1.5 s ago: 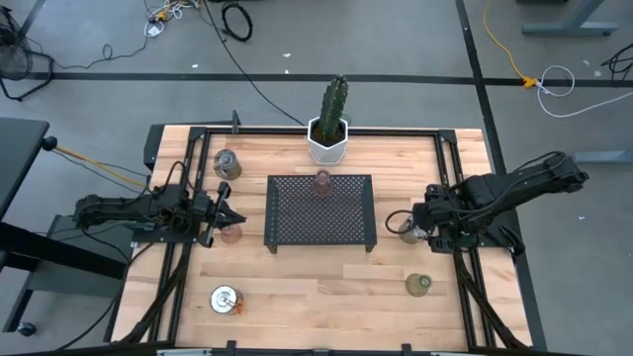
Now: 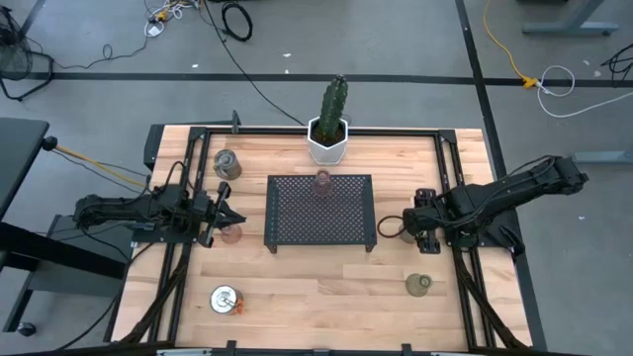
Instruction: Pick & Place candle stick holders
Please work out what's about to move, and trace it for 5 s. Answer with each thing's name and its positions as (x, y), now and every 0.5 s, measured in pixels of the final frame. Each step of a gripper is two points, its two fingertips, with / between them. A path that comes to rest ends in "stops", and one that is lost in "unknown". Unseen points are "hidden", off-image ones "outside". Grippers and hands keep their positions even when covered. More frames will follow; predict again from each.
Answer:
silver-topped can: (412, 230) (412, 230) (412, 230) (412, 230) (412, 230) (412, 230) (413, 230) (416, 230) (412, 230) (401, 225) (378, 224)
robot's right gripper: (414, 238)/(414, 213) (415, 238)/(415, 213) (413, 241)/(416, 216) (411, 241)/(416, 217) (411, 241)/(416, 217) (412, 240)/(416, 218) (411, 240)/(416, 218) (412, 240)/(416, 217) (416, 237)/(418, 213) (403, 232)/(402, 206) (381, 232)/(376, 206)

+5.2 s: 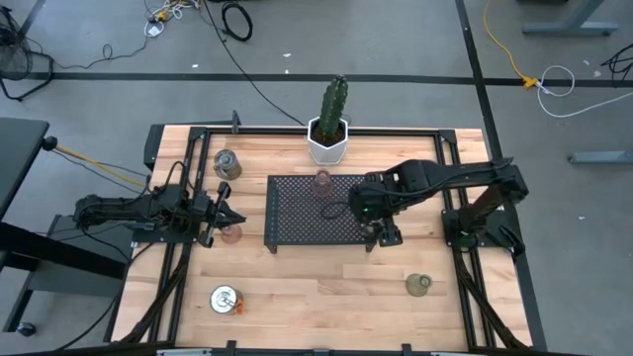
silver-topped can: (369, 224) (353, 224) (337, 223) (327, 222) (323, 222) stops
robot's right gripper: (374, 231)/(369, 204) (364, 230)/(360, 203) (343, 228)/(338, 202) (331, 231)/(325, 205) (325, 233)/(320, 207) (323, 234)/(318, 208) (321, 234)/(316, 207) (322, 232)/(318, 205) (324, 231)/(320, 202) (325, 231)/(321, 202) (331, 226)/(326, 196)

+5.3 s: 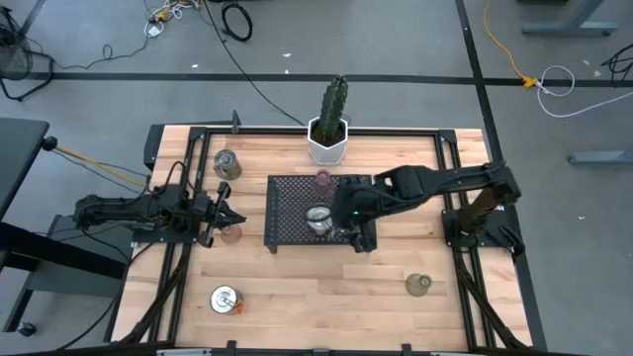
robot's right gripper: (342, 235)/(336, 205) (379, 239)/(375, 210) (407, 247)/(399, 219) (420, 263)/(406, 237) (423, 282)/(408, 254) (419, 291)/(410, 263) (424, 291)/(420, 263) (425, 295)/(422, 267) (421, 298)/(418, 272) (420, 293)/(418, 276) (420, 290)/(418, 278)

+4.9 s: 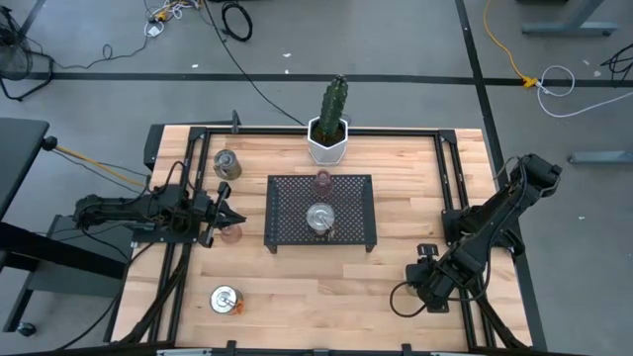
green glass candlestick holder: (418, 285) (418, 285) hidden hidden (395, 261) (380, 237) (367, 218) (360, 214) (351, 188) stops
robot's right gripper: (420, 291)/(418, 278) (420, 291)/(419, 278) (419, 288)/(417, 276) (410, 282)/(407, 269) (399, 264)/(396, 252) (387, 234)/(384, 221) (372, 223)/(368, 211) (364, 217)/(361, 206) (354, 190)/(353, 179) stops

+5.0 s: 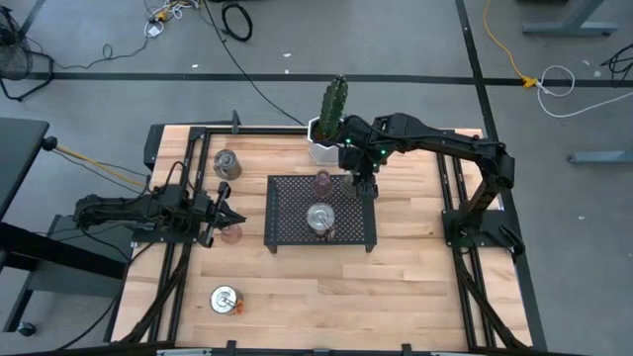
robot's right gripper: (353, 185)/(353, 175) (350, 186)/(350, 176) (351, 186)/(350, 176) (350, 188)/(349, 174) (351, 188)/(350, 172) (355, 183)/(354, 163) (361, 189)/(359, 168) (349, 214)/(344, 193) (341, 231)/(337, 211) (341, 223)/(338, 203) (342, 212)/(339, 193)

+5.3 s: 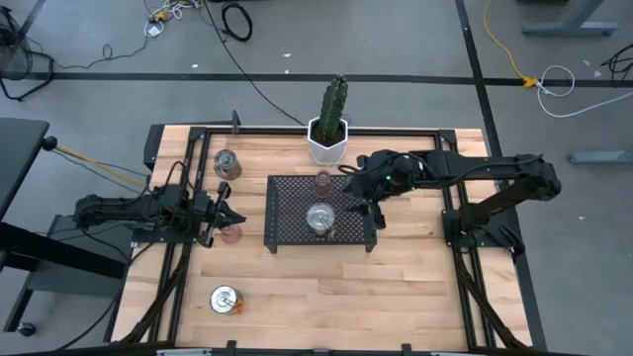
robot's right gripper: (345, 210)/(343, 193) (360, 202)/(360, 188) (367, 200)/(367, 191) (371, 208)/(370, 204) (378, 208)/(378, 207) (383, 209)/(383, 209) (387, 218)/(387, 218) (391, 220)/(391, 220) (395, 218)/(395, 218) (400, 215)/(400, 215) (401, 216)/(401, 216)

